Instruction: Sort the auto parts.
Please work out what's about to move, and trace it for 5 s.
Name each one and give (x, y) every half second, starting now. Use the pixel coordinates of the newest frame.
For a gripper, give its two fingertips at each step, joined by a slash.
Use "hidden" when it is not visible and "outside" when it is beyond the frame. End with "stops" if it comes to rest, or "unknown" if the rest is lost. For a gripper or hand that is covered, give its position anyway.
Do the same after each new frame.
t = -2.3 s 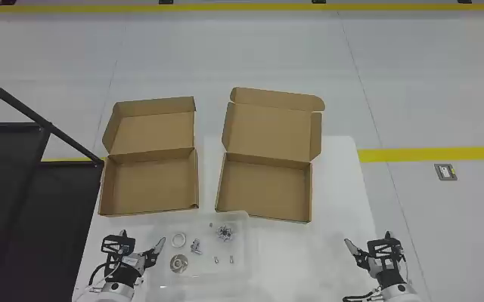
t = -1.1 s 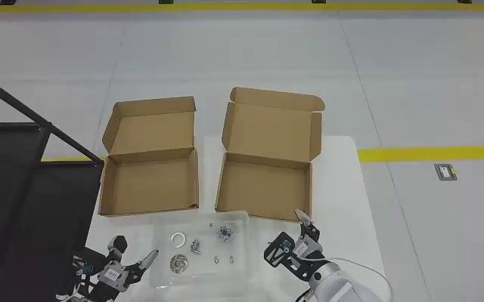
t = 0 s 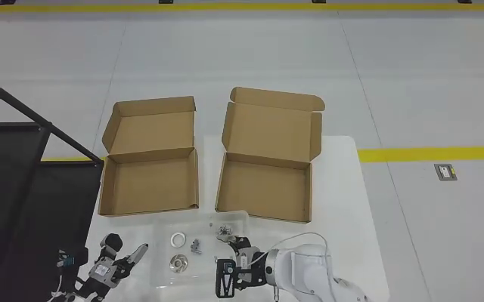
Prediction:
round metal gear: (225, 233) (225, 233) (225, 233) (225, 233) (220, 231) (209, 234) (210, 210) (230, 187) (242, 180) hidden hidden
robot's right gripper: (219, 291)/(222, 233) (220, 266)/(226, 217) (219, 265)/(224, 218) (221, 260)/(227, 215) (219, 243)/(222, 225) (203, 250)/(206, 230) (202, 239)/(207, 219) (226, 187)/(236, 173) (238, 183)/(248, 172) (234, 188)/(253, 167) (214, 188)/(235, 160)

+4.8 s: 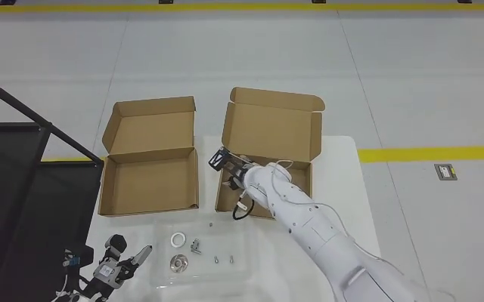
robot's right gripper: (223, 187)/(246, 159) (213, 220)/(234, 178) (208, 260)/(222, 207) (194, 272)/(213, 220) (189, 277)/(215, 229) (194, 271)/(229, 236) (206, 265)/(222, 249) (206, 268)/(221, 253) (209, 266)/(222, 255) (213, 258)/(213, 258) (197, 244)/(198, 243)

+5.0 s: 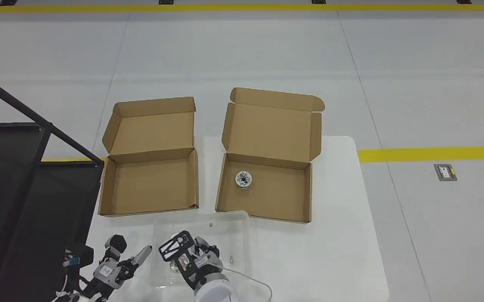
robot's right gripper: (197, 244)/(198, 243) (194, 241)/(195, 241) (204, 239)/(204, 238) (241, 214)/(241, 214) (268, 193)/(269, 193) (270, 194)/(271, 194) (257, 186)/(280, 188) (234, 216)/(264, 205) (204, 250)/(246, 219) (193, 275)/(232, 238) (190, 287)/(228, 249)

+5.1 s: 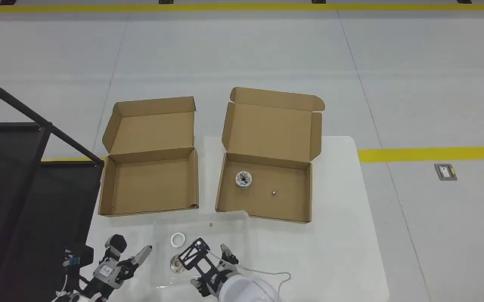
robot's right gripper: (190, 286)/(228, 248) (196, 280)/(234, 247) (210, 272)/(237, 253) (221, 266)/(239, 255) (227, 263)/(234, 259) (207, 253)/(208, 252) (197, 256)/(197, 255) (231, 212)/(231, 211) (268, 188)/(268, 188) (270, 192)/(275, 193) (259, 185)/(279, 184)

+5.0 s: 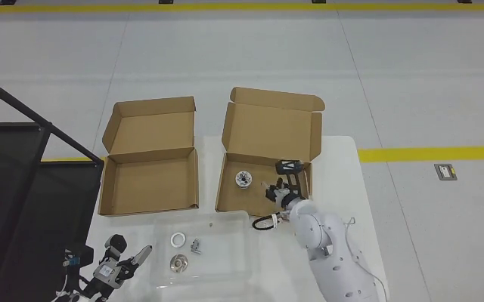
robot's left gripper: (120, 237)/(153, 251) (129, 221)/(166, 240) (163, 224)/(197, 259) (166, 226)/(199, 262) (182, 228)/(212, 265) (185, 230)/(216, 266) (185, 230)/(222, 251) (185, 232)/(216, 245) (191, 234)/(209, 241) (195, 236)/(203, 239) (196, 229)/(197, 229)
robot's right gripper: (259, 185)/(279, 184) (229, 224)/(270, 198) (249, 241)/(286, 212) (253, 242)/(288, 213) (258, 238)/(292, 212) stops

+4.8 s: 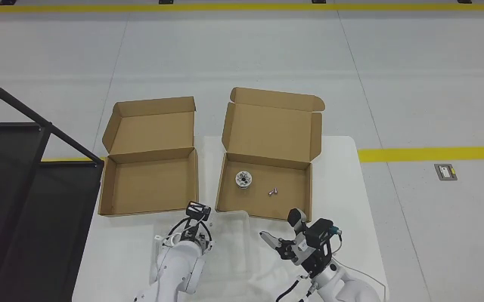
angled metal fitting: hidden (188, 235) (173, 225) (162, 212) (146, 197) (139, 189) (142, 186) (149, 185) stops
robot's left gripper: (199, 234)/(200, 234) (190, 225)/(191, 225) (178, 217)/(179, 217) (168, 206)/(168, 206) (134, 182)/(135, 182) (133, 181)/(133, 181) (137, 179)/(137, 179) (135, 184)/(158, 176) (131, 180)/(167, 177) (161, 203)/(196, 237) (169, 212)/(198, 251)

